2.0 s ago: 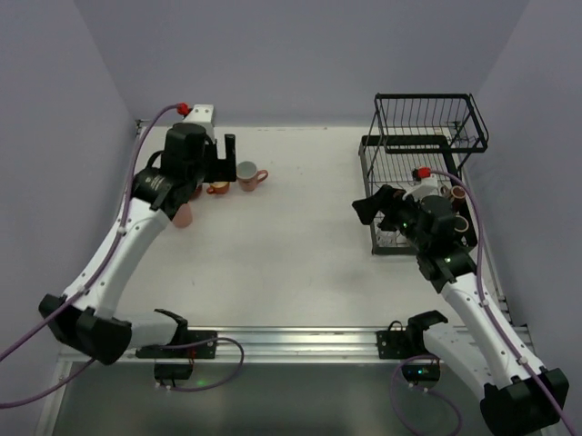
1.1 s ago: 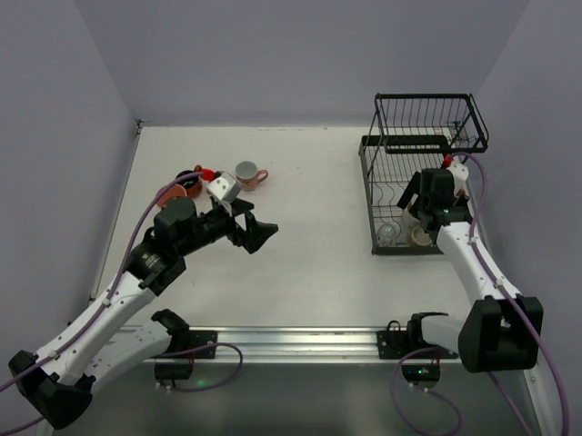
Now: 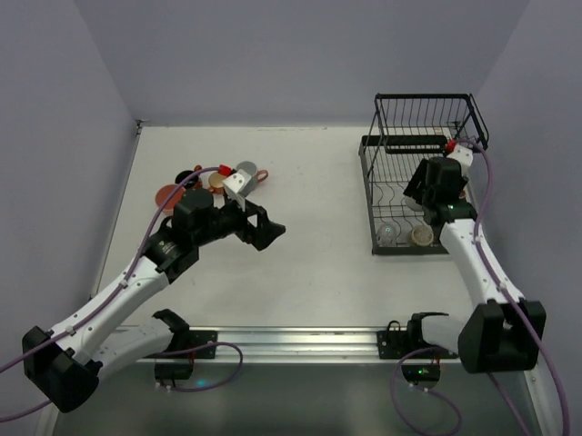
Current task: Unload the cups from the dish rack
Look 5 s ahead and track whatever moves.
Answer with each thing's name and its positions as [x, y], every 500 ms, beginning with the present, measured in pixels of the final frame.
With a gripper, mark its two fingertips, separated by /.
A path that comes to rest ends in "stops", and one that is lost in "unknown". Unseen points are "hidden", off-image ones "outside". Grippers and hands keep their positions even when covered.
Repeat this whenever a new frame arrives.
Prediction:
white metal cup with brown band: [416, 199] [345, 196] [320, 206] [313, 196] hidden [286, 174] stops
robot's left gripper: [262, 209]/[284, 228] [294, 203]/[309, 216] [311, 208]/[315, 209] [306, 170]/[307, 170] [288, 179]/[289, 179] [293, 177]/[293, 177] [285, 175]/[298, 182] [276, 159]/[302, 172] [261, 167]/[292, 184] [256, 206]/[283, 225] [256, 206]/[281, 227]
robot's right gripper: [415, 186]/[437, 196] [350, 194]/[363, 196] [327, 208]/[334, 207] [326, 211]/[337, 211] [334, 217]/[352, 216] [334, 220]/[353, 217] [334, 220]/[353, 218] [347, 215]/[367, 216] [371, 217]/[400, 226] [379, 228]/[405, 236] [382, 227]/[399, 233]

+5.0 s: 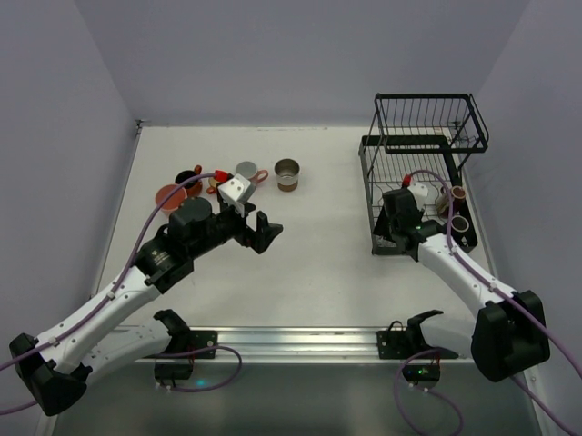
clear glass tumbler: [387, 234] hidden [346, 206] [327, 216] [300, 191] hidden [213, 215] [213, 215] [213, 215] hidden hidden
robot's left gripper: [256, 206]/[281, 227] [274, 211]/[296, 231] [314, 219]/[325, 229] [330, 225]/[330, 226] [282, 203]/[284, 203] [222, 226]/[225, 227] [217, 216]/[226, 218] [205, 209]/[232, 214] [232, 180]/[264, 192] [245, 215]/[268, 239] [250, 223]/[272, 251]
robot's right gripper: [382, 227]/[399, 233] [387, 205]/[404, 212] [345, 205]/[354, 206] [335, 212]/[339, 213] [333, 222]/[345, 223] [333, 227]/[348, 226] [332, 228]/[348, 227] [338, 227]/[356, 227] [379, 217]/[402, 226] [409, 223]/[436, 240] [409, 227]/[437, 242]

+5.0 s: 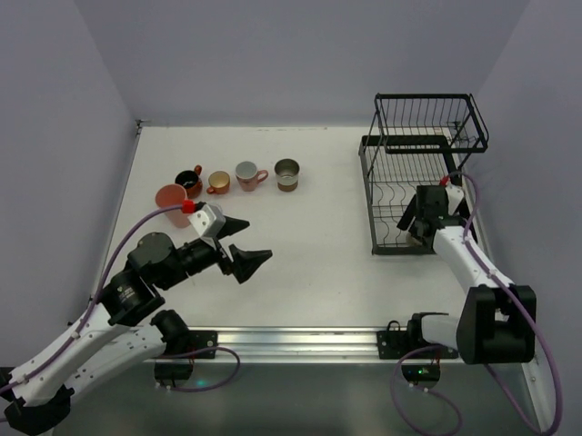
small speckled beige cup: [418, 236] [416, 235] [350, 214] [312, 230] [307, 227] [271, 222] [244, 218] [236, 215] stops
robot's left gripper: [250, 223]/[272, 251] [250, 222]/[273, 249] [277, 229]/[297, 251] [306, 235]/[319, 245] [313, 237]/[314, 238] [271, 225]/[272, 225] [253, 221]/[254, 221] [239, 216]/[253, 220] [251, 185]/[280, 193] [249, 214]/[272, 233] [252, 230]/[274, 257]
robot's right gripper: [409, 227]/[437, 242] [411, 227]/[431, 237] [345, 207]/[361, 212] [311, 231]/[317, 233] [308, 228]/[310, 230] [319, 226]/[332, 224] [323, 234]/[341, 232] [325, 234]/[346, 232] [364, 211]/[390, 216] [437, 206]/[462, 227] [451, 215]/[477, 235]

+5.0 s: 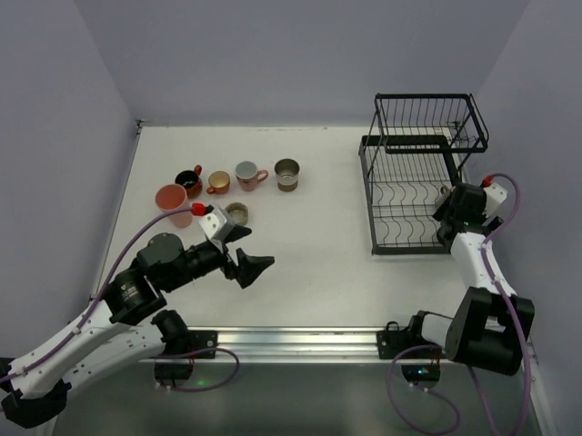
black mug with brown interior: [453, 230] [450, 226] [440, 216] [415, 211] [399, 203] [382, 198] [362, 191] [315, 196] [268, 212] [264, 210] [264, 209]
robot's left gripper: [252, 230]/[274, 258] [251, 231]/[274, 258] [255, 231]/[278, 256] [272, 231]/[294, 253] [332, 215]/[351, 228] [364, 199]/[378, 207] [366, 198]/[366, 198] [314, 202]/[314, 202] [268, 221]/[268, 221] [264, 212]/[273, 217] [257, 199]/[281, 213]
robot's right gripper: [449, 217]/[474, 236] [446, 220]/[462, 230] [434, 212]/[450, 222] [413, 204]/[429, 212] [399, 194]/[414, 201] [381, 198]/[392, 203] [372, 202]/[378, 205] [369, 206]/[382, 209] [364, 212]/[377, 214] [361, 216]/[375, 218] [373, 210]/[390, 217]

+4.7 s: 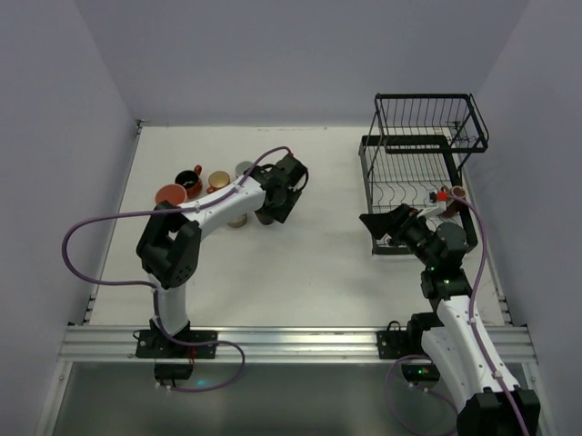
brown striped mug: [451, 200] [451, 200] [451, 200] [451, 200] [449, 201] [447, 203] [424, 214] [403, 209] [397, 198] [391, 194] [384, 197]
robot's left gripper: [261, 208]/[277, 218] [254, 187]/[284, 202] [241, 212]/[269, 233] [241, 215]/[268, 237] [241, 215]/[268, 238] [239, 214]/[266, 237] [241, 214]/[267, 237] [277, 218]/[299, 239] [324, 206]/[344, 219] [357, 186]/[374, 196] [366, 196]/[379, 202]
robot's right gripper: [361, 215]/[376, 218] [385, 207]/[403, 217] [443, 191]/[463, 208] [448, 187]/[471, 200] [451, 181]/[472, 192] [449, 188]/[466, 195] [429, 200]/[444, 209] [411, 201]/[421, 212] [411, 190]/[418, 201] [405, 186]/[410, 195] [400, 185]/[403, 193]

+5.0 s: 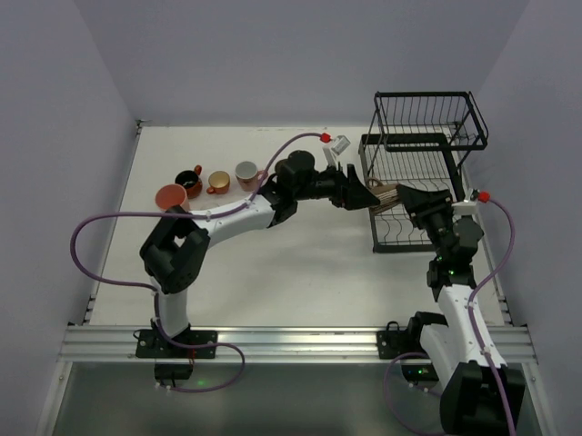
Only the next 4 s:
brown striped mug: [384, 197] [369, 193] [335, 183] hidden hidden [300, 208] stops
robot's left gripper: [367, 197]/[379, 202] [375, 201]/[377, 201] [334, 189]/[336, 190] [296, 195]/[298, 196] [305, 210]/[307, 211] [303, 218]/[305, 220] [299, 209]/[310, 217] [277, 168]/[308, 184] [170, 171]/[209, 182]
robot's right gripper: [399, 185]/[403, 193] [391, 184]/[394, 191] [375, 195]/[384, 205] [369, 205]/[380, 211] [366, 212]/[379, 217] [364, 214]/[377, 219] [364, 215]/[377, 220] [373, 206]/[390, 208] [417, 207]/[446, 202]

